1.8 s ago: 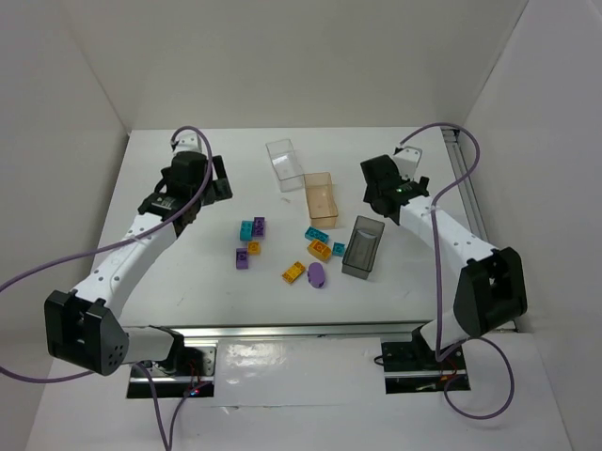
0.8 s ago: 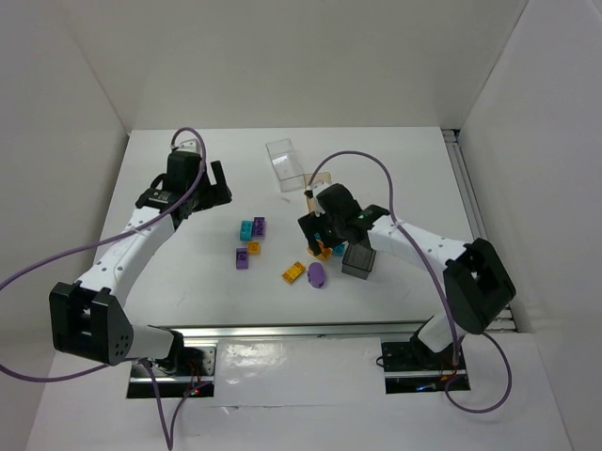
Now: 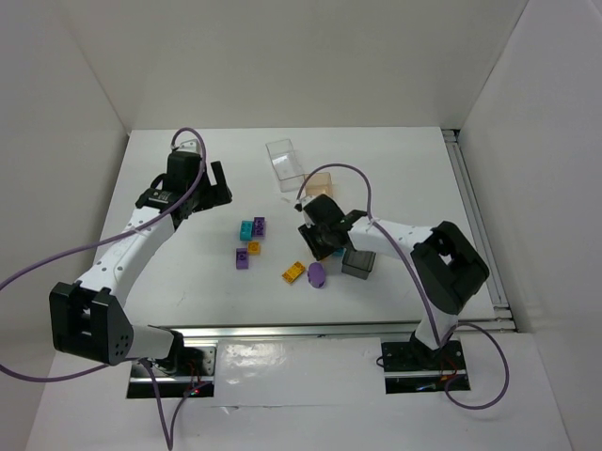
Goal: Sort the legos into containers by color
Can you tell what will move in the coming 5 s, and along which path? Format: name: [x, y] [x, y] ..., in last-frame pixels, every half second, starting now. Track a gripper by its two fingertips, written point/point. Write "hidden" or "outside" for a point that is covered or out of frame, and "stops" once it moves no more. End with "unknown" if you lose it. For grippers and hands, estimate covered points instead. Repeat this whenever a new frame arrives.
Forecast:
clear plastic container: [285, 164] [285, 164] [285, 164] [275, 170] [265, 176] [260, 181] stops
rounded orange brick: [319, 250] hidden [370, 243] stops
rounded teal brick: [246, 230] [246, 230] [246, 230] [246, 230] [246, 230] [246, 230] [247, 229] [253, 213] [258, 197] [269, 183] hidden
robot's left gripper: [198, 201]/[227, 194] [227, 193]/[254, 186] [261, 179]/[285, 171] [268, 178]/[288, 172] [244, 196]/[261, 190] [213, 191]/[239, 182] [223, 230]/[248, 225] [236, 231]/[246, 229] [239, 193]/[248, 191] [244, 179]/[270, 174] [244, 199]/[269, 195]
robot's right gripper: [315, 254]/[324, 248] [354, 223]/[366, 222] [362, 234]/[385, 235] [357, 219]/[385, 220] [352, 221]/[381, 221] [348, 221]/[376, 222] [340, 230]/[369, 228] [341, 230]/[370, 229] [341, 230]/[370, 229] [346, 230]/[376, 229] [346, 230]/[376, 230]

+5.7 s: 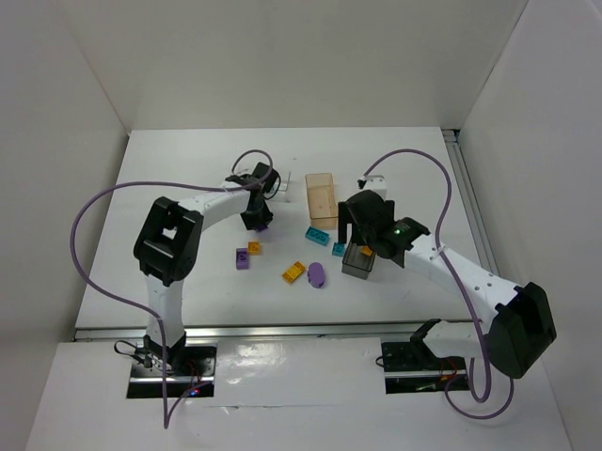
purple rectangular brick: [259, 224] hidden [325, 204] stops
robot's left gripper: [255, 227]/[263, 224] [286, 201]/[294, 199] [305, 192]/[328, 189] [260, 208]/[288, 205] [236, 249]/[262, 249] [242, 241]/[263, 241] [240, 237]/[269, 237] [251, 239]/[272, 239] [264, 240]/[265, 240] [253, 237]/[278, 235] [257, 255]/[278, 245]
robot's right gripper: [344, 231]/[374, 230] [352, 231]/[383, 232] [360, 232]/[391, 235] [352, 239]/[383, 241] [342, 241]/[371, 242] stops

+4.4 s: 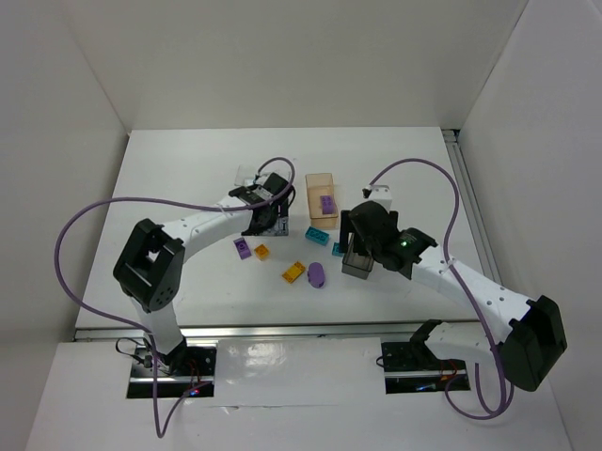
small yellow square brick: [262, 252] [262, 252] [262, 252] [281, 248] [331, 236] [357, 254] [359, 262] stops
long yellow brick: [293, 272] [293, 272] [293, 272] [293, 272] [293, 272] [293, 272] [293, 272] [293, 272] [289, 257] [336, 242] [357, 249]
robot's left gripper: [255, 233]/[279, 233] [257, 254]/[278, 244] [253, 259]/[271, 249] [269, 250]/[275, 247] [335, 223]/[343, 222] [349, 238]/[375, 241] [286, 256]/[314, 264] [276, 267]/[301, 277] [286, 262]/[287, 262] [345, 234]/[346, 234] [346, 243]/[369, 251]
robot's right gripper: [344, 239]/[375, 240] [344, 240]/[374, 240] [343, 240]/[374, 241] [346, 238]/[376, 240] [380, 219]/[410, 231] [400, 220]/[429, 235] [392, 221]/[422, 235] [388, 223]/[419, 236] [387, 224]/[417, 235] [387, 221]/[418, 233] [391, 217]/[422, 230]

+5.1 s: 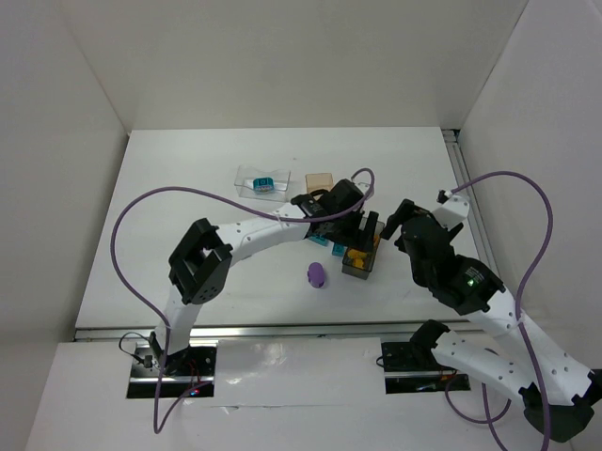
purple sloped brick: hidden [243, 248] [243, 248] [244, 245] [290, 211] [312, 199] [314, 198] [314, 197] [314, 197] hidden hidden
purple oval brick: [316, 274] [316, 274] [316, 274] [316, 274] [316, 274] [316, 274] [316, 274] [316, 274] hidden hidden [320, 208]
robot's left gripper: [346, 242]/[370, 250] [295, 226]/[312, 228] [219, 249]/[247, 240] [237, 247]/[245, 245] [282, 214]/[290, 213] [308, 193]/[329, 192] [267, 171]/[289, 167] [228, 198]/[249, 192] [228, 196]/[248, 190] [210, 196]/[230, 188] [206, 201]/[226, 193]
robot's right gripper: [391, 217]/[422, 230] [379, 221]/[411, 230] [332, 230]/[362, 229] [333, 227]/[364, 227] [341, 220]/[373, 222] [358, 222]/[390, 226] [313, 250]/[342, 245] [303, 272]/[329, 266] [306, 271]/[321, 268] [312, 200]/[328, 199] [308, 190]/[332, 189]

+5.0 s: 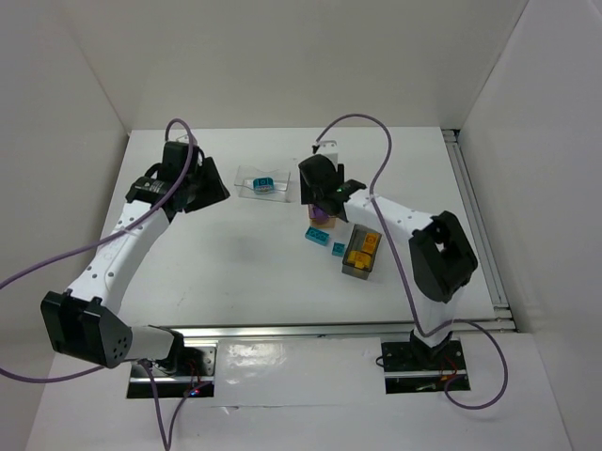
small yellow square brick: [358, 263] [358, 263] [358, 263] [358, 263] [358, 263] [358, 263] [358, 263] [358, 263] [358, 263] [359, 263] [370, 271]
long teal brick: [317, 236] [317, 236] [314, 235] [305, 234] hidden hidden hidden [282, 191] stops
purple oval brick: [320, 208] hidden hidden [321, 195] [321, 195] [321, 195] hidden [321, 195] hidden [321, 195] [321, 195]
robot's left gripper: [206, 201]/[226, 194] [207, 206]/[227, 199] [206, 209]/[226, 201] [206, 209]/[226, 201] [205, 208]/[225, 201] [201, 207]/[220, 199] [194, 205]/[213, 197] [193, 206]/[212, 198] [195, 212]/[214, 205] [201, 212]/[219, 205] [201, 212]/[219, 206]
robot's right gripper: [309, 193]/[331, 192] [306, 238]/[332, 231] [310, 235]/[332, 228] [303, 242]/[313, 237] [291, 243]/[308, 234] [289, 233]/[298, 228] [273, 180]/[282, 176] [275, 176]/[297, 171] [308, 220]/[331, 216] [317, 246]/[342, 243] [324, 254]/[348, 252]

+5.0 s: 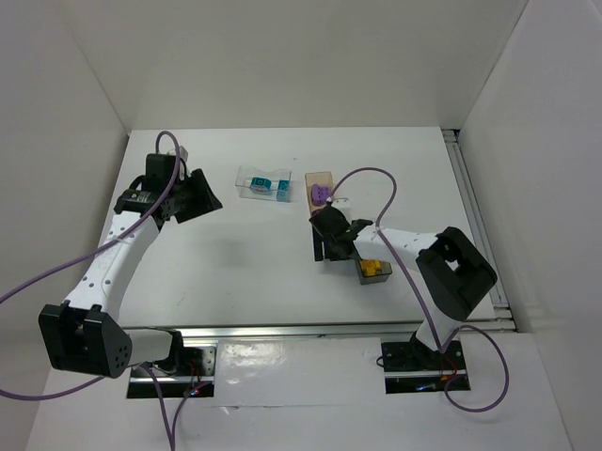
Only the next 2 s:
robot's left gripper: [201, 212]/[219, 205] [201, 212]/[219, 205] [195, 221]/[213, 212] [190, 223]/[208, 213] [186, 225]/[204, 215]
robot's right gripper: [323, 254]/[349, 252] [325, 246]/[333, 245] [263, 188]/[271, 187] [236, 172]/[256, 169] [283, 174]/[315, 173]

